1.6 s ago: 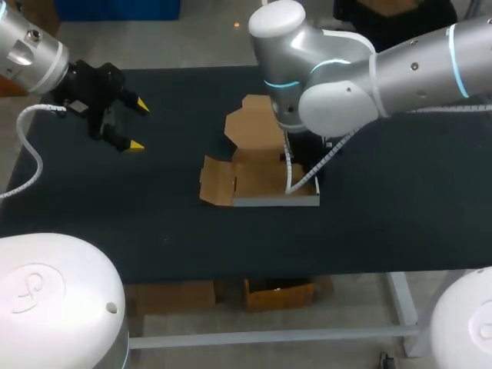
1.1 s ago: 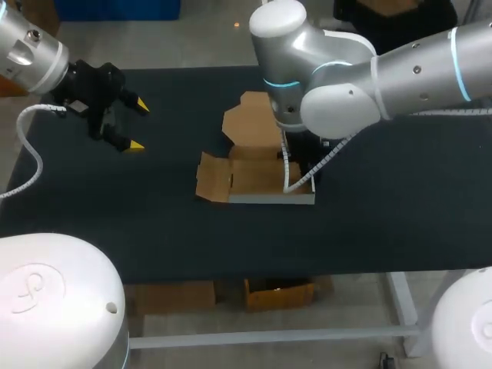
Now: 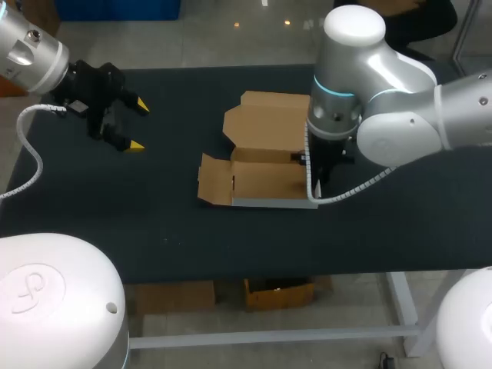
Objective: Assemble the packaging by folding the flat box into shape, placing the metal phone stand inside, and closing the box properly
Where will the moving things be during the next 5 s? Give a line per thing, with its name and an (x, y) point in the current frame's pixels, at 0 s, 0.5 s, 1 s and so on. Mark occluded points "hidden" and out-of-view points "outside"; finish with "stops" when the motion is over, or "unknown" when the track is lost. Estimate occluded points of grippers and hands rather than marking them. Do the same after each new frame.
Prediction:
robot's left gripper: (139, 127) (139, 127) (139, 127) (139, 127) (138, 135) (142, 146) (145, 142) (150, 140) (151, 146) (160, 148) (169, 159)

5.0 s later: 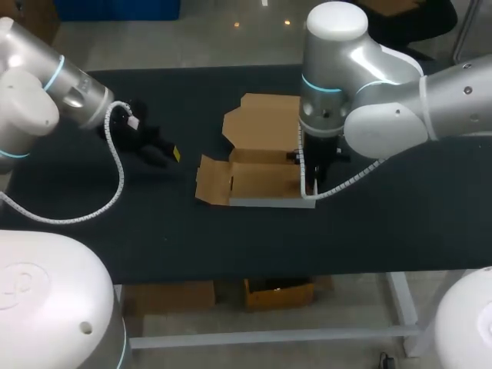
robot's left gripper: (169, 159) (181, 164) (195, 170) (203, 173) (210, 170) (223, 165) (223, 168) (189, 159) (178, 166) (186, 173) (198, 174)

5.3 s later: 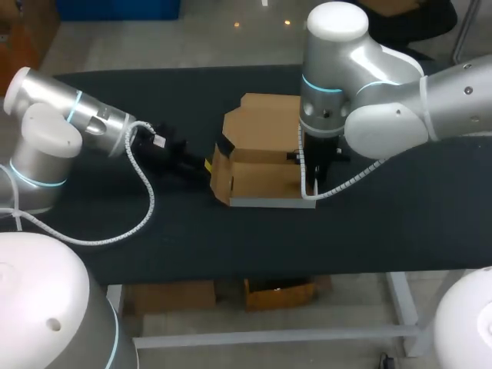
robot's left gripper: (206, 173) (216, 173) (225, 173) (231, 173) (228, 172) (235, 170) (235, 172) (234, 171) (234, 170) (233, 172) (231, 171)

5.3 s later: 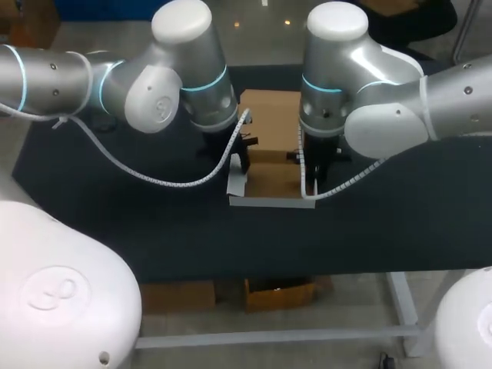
robot's left gripper: (234, 168) (237, 167) (233, 163) (231, 164) (227, 165) (227, 165) (222, 170) (221, 163) (219, 166) (224, 168) (230, 172)

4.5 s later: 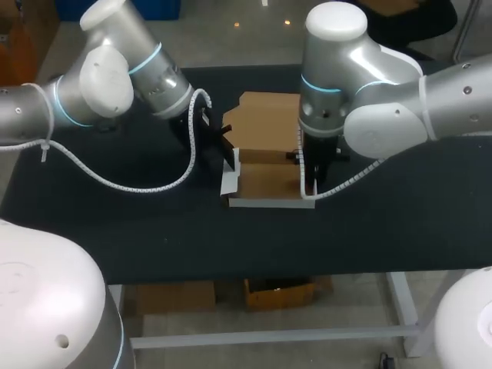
robot's left gripper: (224, 168) (230, 172) (229, 173) (231, 171) (233, 172) (228, 173) (227, 171) (224, 169) (225, 172) stops

